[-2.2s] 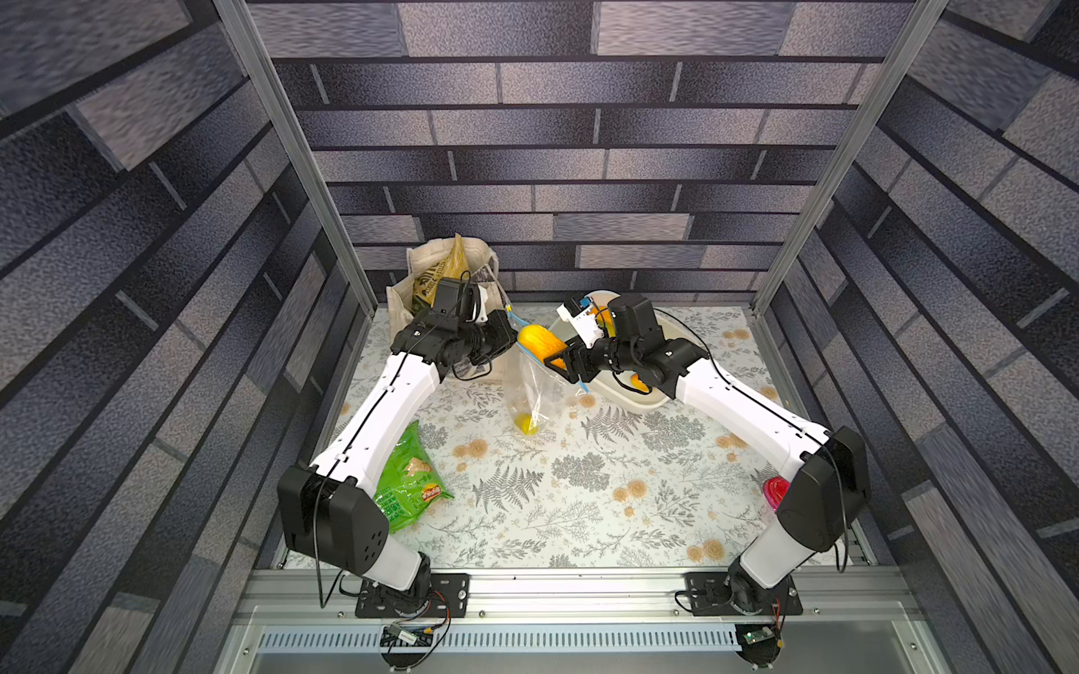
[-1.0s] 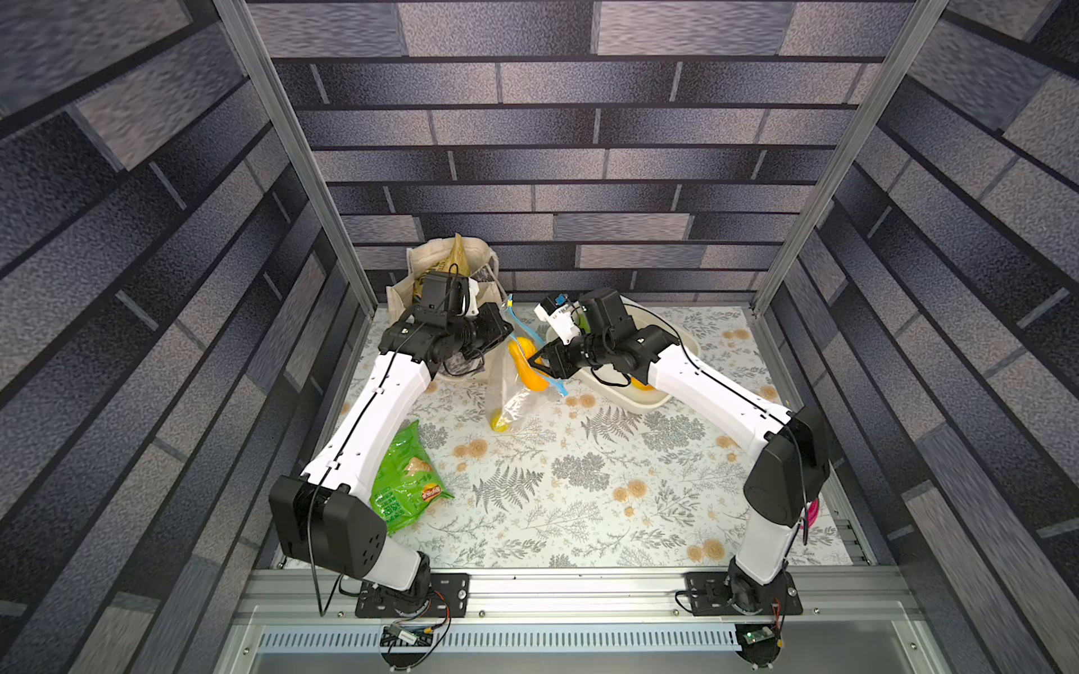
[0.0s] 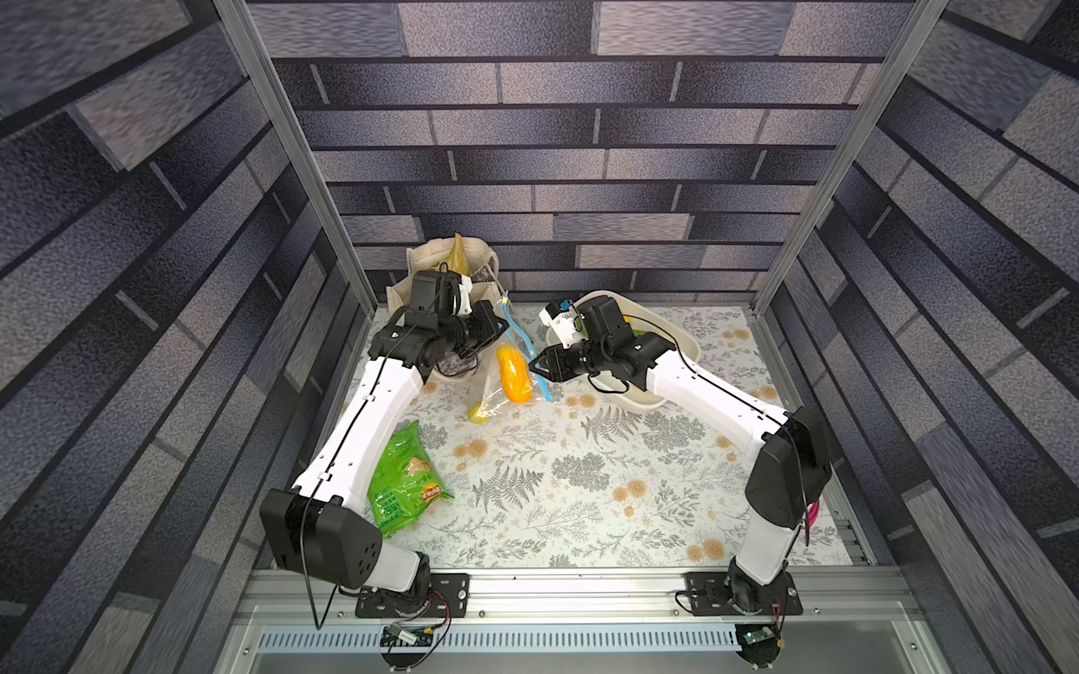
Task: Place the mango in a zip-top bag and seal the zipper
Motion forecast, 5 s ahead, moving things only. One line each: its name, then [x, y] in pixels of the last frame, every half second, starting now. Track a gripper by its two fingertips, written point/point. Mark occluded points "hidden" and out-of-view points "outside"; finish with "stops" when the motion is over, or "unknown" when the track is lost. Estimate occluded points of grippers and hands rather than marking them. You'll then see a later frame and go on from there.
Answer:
clear zip-top bag: [513, 367] [531, 366] [529, 367] [531, 369] [537, 367] [541, 367] [534, 372] [530, 375] stops
orange mango: [514, 374] [534, 366] [524, 376] [521, 386] [524, 388] [522, 396] [509, 405] stops
yellow mango: [479, 413] [516, 416] [507, 414] [507, 413] [517, 415] [529, 419] stops
robot's right gripper: [530, 367]/[540, 364] [546, 351]/[547, 351] [554, 346]/[566, 339] [544, 346]/[572, 332] [545, 345]/[546, 345] [568, 319]/[568, 318] [559, 344]/[573, 338] [589, 332]/[615, 325] [575, 331]/[602, 321] [587, 338]/[615, 325] [593, 345]/[611, 334]

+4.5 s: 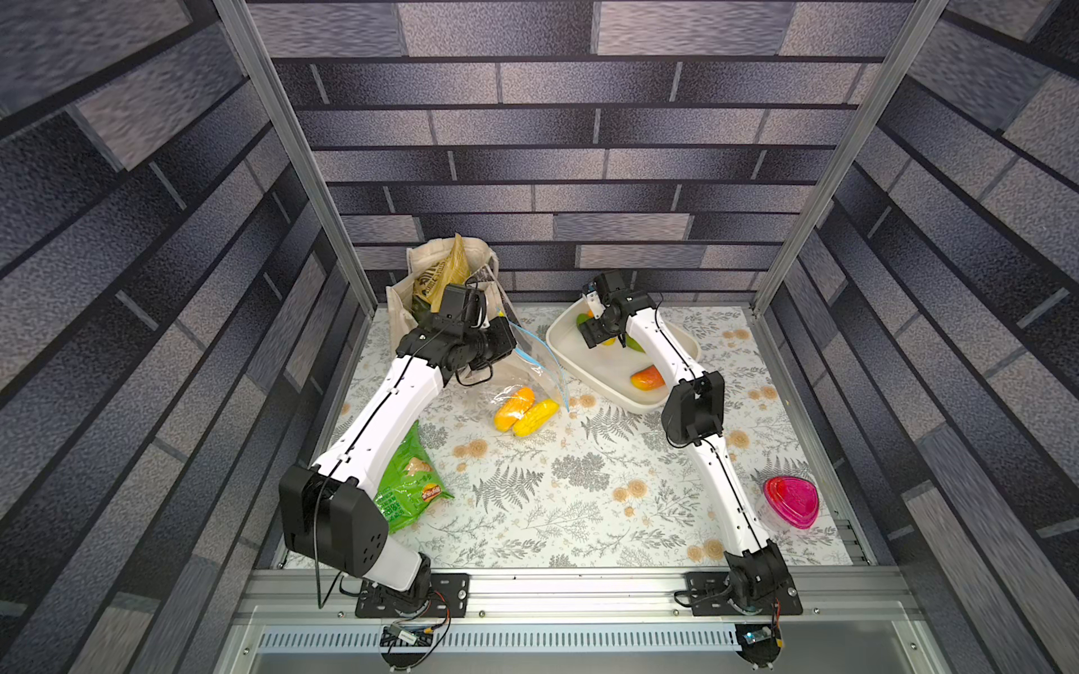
green-yellow mango: [595, 330] [594, 331] [599, 327] [612, 317] [583, 333] [545, 343] [542, 349] stops
robot's right gripper: [587, 338]/[614, 324] [593, 344]/[610, 334] [602, 353]/[618, 347] [612, 367]/[630, 363] [584, 349]/[599, 338] [549, 366]/[562, 352] [556, 361]/[570, 345] [549, 366]/[560, 347] [537, 359]/[557, 334] [534, 367]/[558, 344] [555, 361]/[585, 344]

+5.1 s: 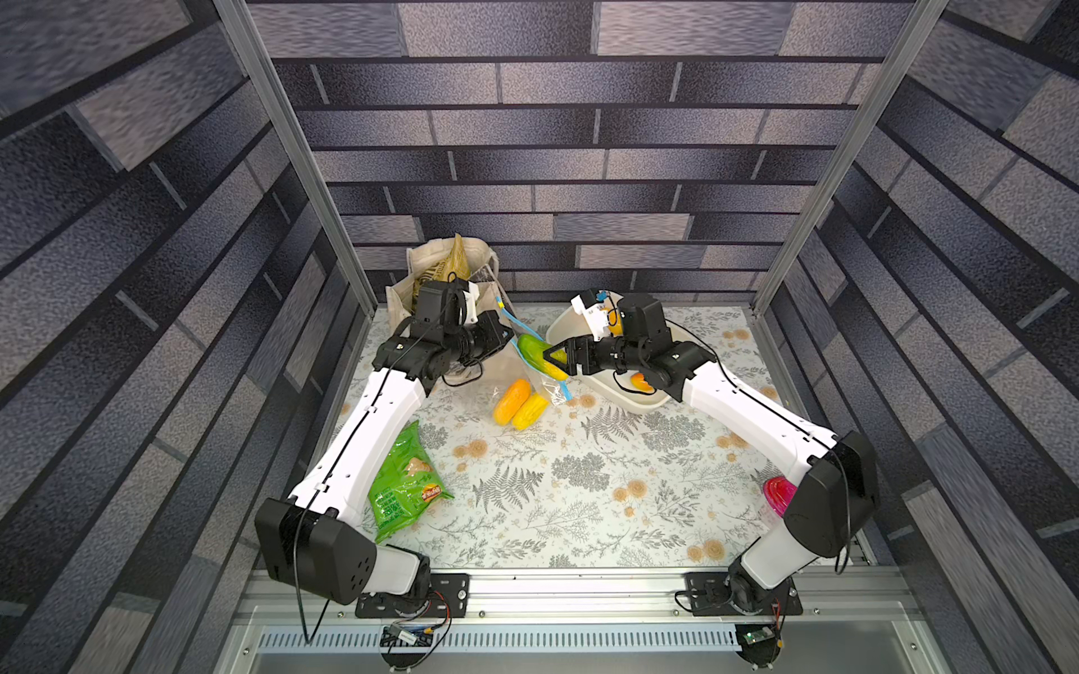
robot's right gripper: [560, 362]/[588, 349] [554, 356]/[568, 353] [544, 355]/[562, 350] [553, 357]/[577, 351] [551, 368]/[570, 365] [542, 360]/[553, 357] [545, 367]/[559, 357] [540, 366]/[559, 350] [566, 368]/[591, 360] [551, 376]/[565, 375] [543, 354]/[553, 351]

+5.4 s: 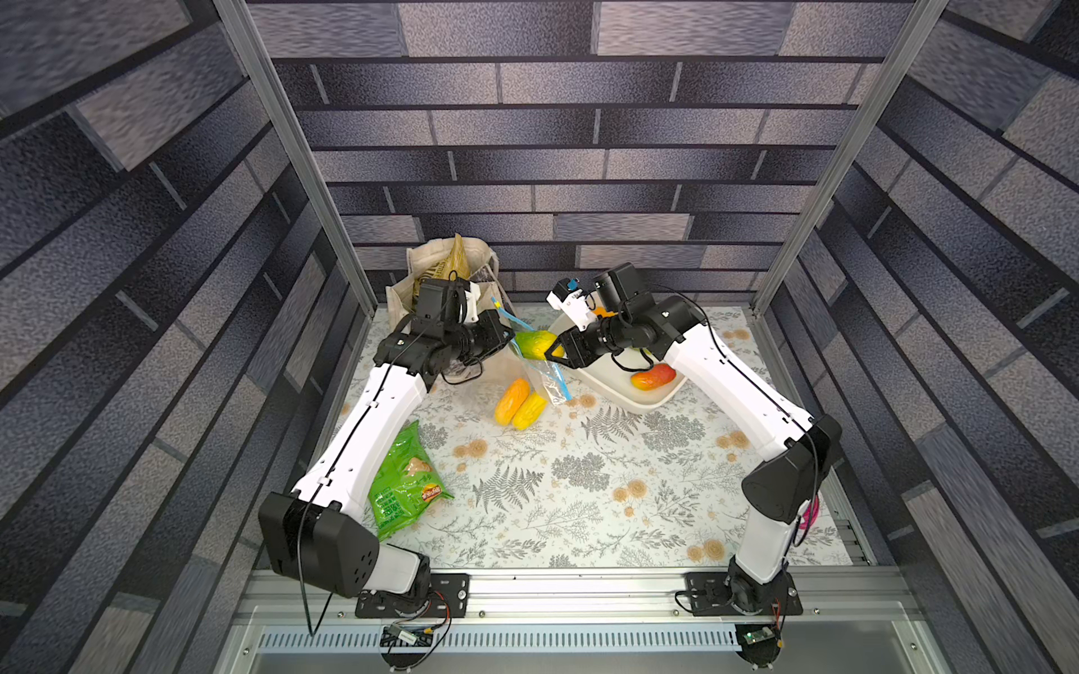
clear zip-top bag: [529, 371] [518, 374] [525, 367] [521, 369] [501, 382] [524, 377] [529, 367] stops
orange mango: [513, 401] [501, 409] [513, 395] [506, 399] [473, 424] [502, 413] [514, 396] [509, 411] [506, 399] [514, 401] [524, 399]
yellow mango: [529, 409] [519, 420] [532, 403] [528, 403] [495, 428] [523, 418] [533, 403] [529, 413] [526, 404] [536, 409] [533, 415]
green-yellow mango: [539, 345] [536, 362] [533, 344] [532, 343] [521, 358] [536, 355] [541, 352] [529, 371] [533, 367] [546, 374] [538, 394]
robot's right gripper: [545, 358]/[557, 350] [545, 372]/[557, 359] [538, 353]/[554, 346] [532, 357]/[548, 351] [517, 372]/[530, 365] [547, 365]/[557, 358] [545, 363]/[558, 356] [537, 373]/[563, 360] [556, 356]/[581, 346] [563, 346]/[564, 345] [569, 354]/[579, 349]

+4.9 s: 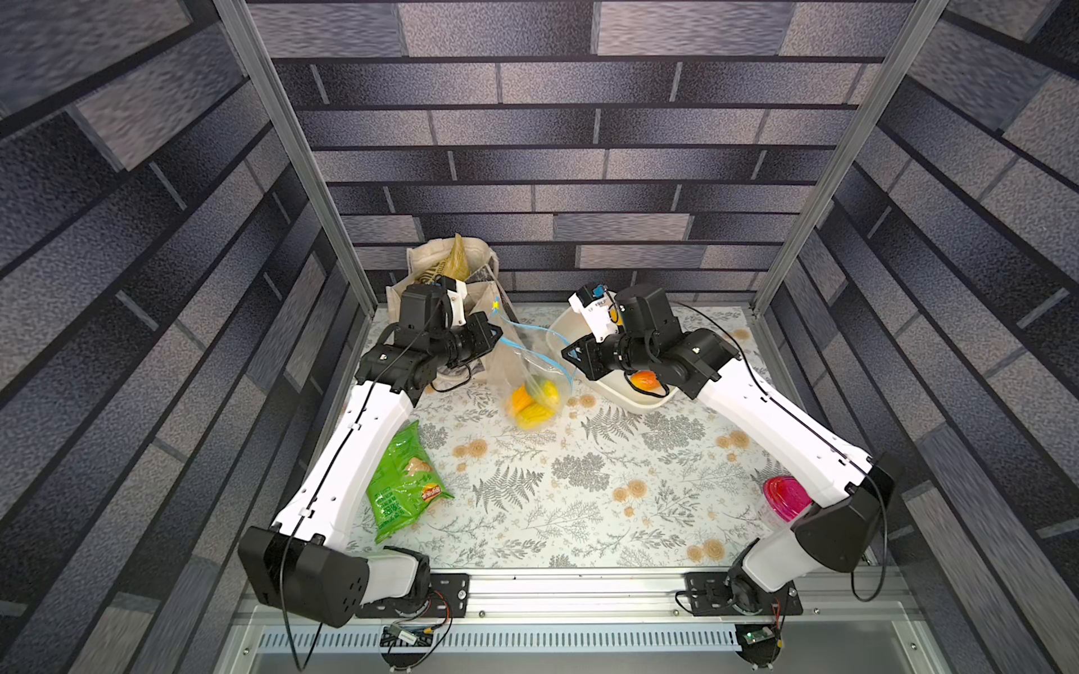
green-yellow mango: [541, 391] [528, 407] [519, 416] [519, 416] [519, 416] [519, 416] [519, 416] [521, 412] stops
red-orange mango: [652, 377] [652, 377] [652, 377] [652, 377] [646, 374] [640, 369] [638, 364] [577, 315] [558, 322] [546, 335] [549, 351]
robot's left gripper: [499, 331]/[500, 331] [518, 341]/[519, 341] [517, 338]/[517, 337] [516, 337]/[516, 337] [515, 337]/[516, 337] [515, 337]/[515, 337] [516, 339]/[517, 339] [518, 331]/[519, 330] stops
robot's right gripper: [563, 353]/[569, 350] [577, 351]/[603, 341] [622, 346]/[659, 357] [631, 356]/[661, 373] [636, 362]/[665, 378] [628, 361]/[655, 369] [636, 368]/[650, 369] [569, 330]/[580, 322] [543, 337]/[552, 326] [545, 352]/[553, 337] [546, 361]/[559, 336]

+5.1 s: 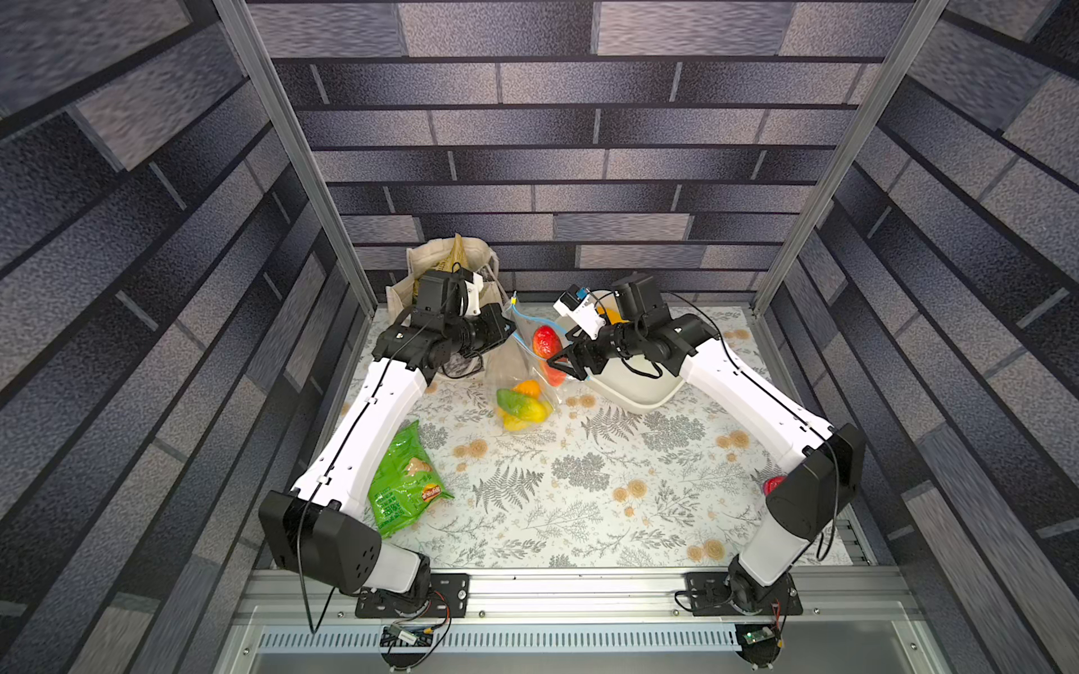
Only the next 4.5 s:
orange mango: [521, 396] [519, 397] [524, 393] [534, 385] [539, 384] [504, 410] stops
yellow mango: [523, 416] [518, 416] [524, 412] [538, 406] [546, 404] [502, 425] stops
green-yellow mango: [523, 406] [519, 406] [524, 402] [533, 395] [538, 393] [499, 412] stops
red-orange mango: [550, 354] [547, 357] [547, 359] [548, 359] [548, 368] [521, 402] stops
robot's right gripper: [549, 362]/[566, 338] [557, 350]/[579, 341] [565, 348]/[568, 348] [578, 322]/[579, 322] [586, 316]/[587, 315] [574, 353]/[605, 346] [601, 311]/[634, 296] [623, 341]/[654, 325] [632, 346]/[659, 333] [642, 353]/[659, 346]

